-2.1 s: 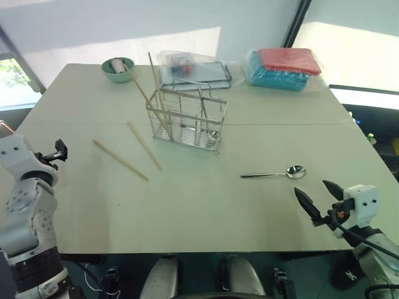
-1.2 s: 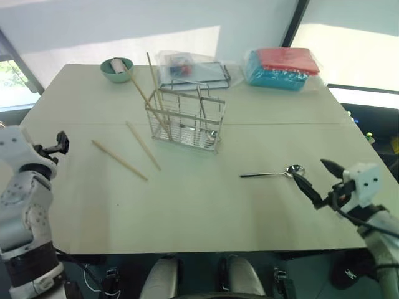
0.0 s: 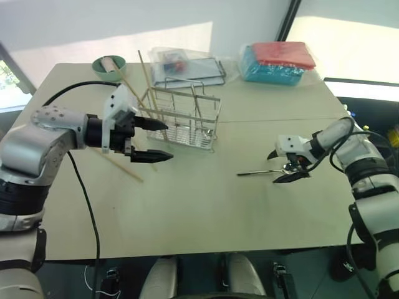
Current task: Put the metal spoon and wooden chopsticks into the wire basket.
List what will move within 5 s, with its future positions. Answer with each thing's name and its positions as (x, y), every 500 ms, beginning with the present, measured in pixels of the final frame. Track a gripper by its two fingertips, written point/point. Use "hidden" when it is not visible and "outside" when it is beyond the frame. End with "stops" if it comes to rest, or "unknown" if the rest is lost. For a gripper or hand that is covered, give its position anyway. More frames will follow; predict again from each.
metal spoon: (274, 173) (270, 169) (267, 143) (244, 93) (196, 63) (194, 85) (197, 107) (200, 107) (203, 108) stops
wooden chopstick: (120, 160) (120, 160) (120, 160) (120, 160) (120, 160) (120, 160) (120, 160) (120, 160) (120, 160) (119, 161) (110, 158)
left gripper: (168, 128)/(174, 156) (169, 123)/(176, 152) (160, 108)/(171, 135) (145, 89)/(161, 114) (137, 83)/(156, 107) (134, 81)/(154, 105) (114, 71)/(138, 90) (76, 95)/(105, 99) (75, 147)/(101, 141) (89, 150)/(107, 143) (97, 138)/(100, 137)
right gripper: (272, 182)/(267, 159) (269, 173)/(267, 161) (264, 144)/(265, 142) (239, 97)/(240, 94) (193, 73)/(197, 71) (192, 85)/(199, 82) (215, 83)/(231, 70) (232, 138)/(239, 112) (232, 185)/(234, 157) stops

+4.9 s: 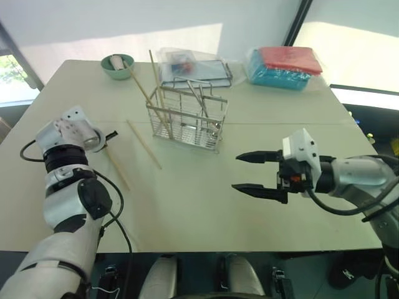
wooden chopstick: (115, 163) (131, 121) (156, 75) (171, 63) (170, 88) (170, 93) stops
wooden chopstick: (145, 146) (145, 146) (145, 146) (145, 146) (145, 146) (145, 146) (145, 146) (145, 146) (142, 147) (116, 132) (122, 3)
left gripper: (100, 144)/(104, 143) (122, 96)/(125, 95) (153, 43)/(156, 43) (168, 21)/(176, 23) (152, 19)/(177, 24) (84, 0)/(115, 0) (95, 117)/(123, 112) (121, 133)/(142, 126) (132, 131)/(135, 130) (102, 116)/(106, 115) (105, 0)/(108, 0)
right gripper: (231, 186)/(236, 158) (232, 181)/(238, 154) (232, 177)/(240, 151) (233, 172)/(243, 148) (234, 165)/(244, 141) (229, 159)/(239, 136) (226, 166)/(234, 142) (222, 173)/(230, 147) (223, 176)/(231, 150) (224, 171)/(233, 147) (224, 171)/(233, 146)

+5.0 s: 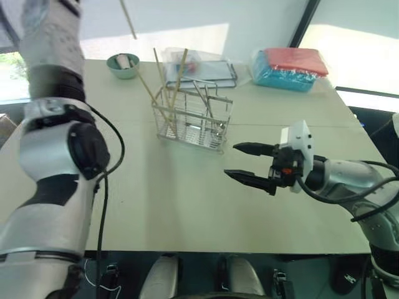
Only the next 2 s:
wooden chopstick: (122, 3) (168, 50) (171, 95) (174, 98) (174, 98)
left gripper: (105, 0)/(108, 0) (168, 11)/(172, 12) (162, 41)/(181, 48) (121, 23)/(152, 34) (98, 97)/(121, 124)
right gripper: (224, 171)/(233, 146) (226, 168)/(237, 145) (229, 164)/(241, 141) (238, 151)/(251, 130) (249, 146)/(261, 125)

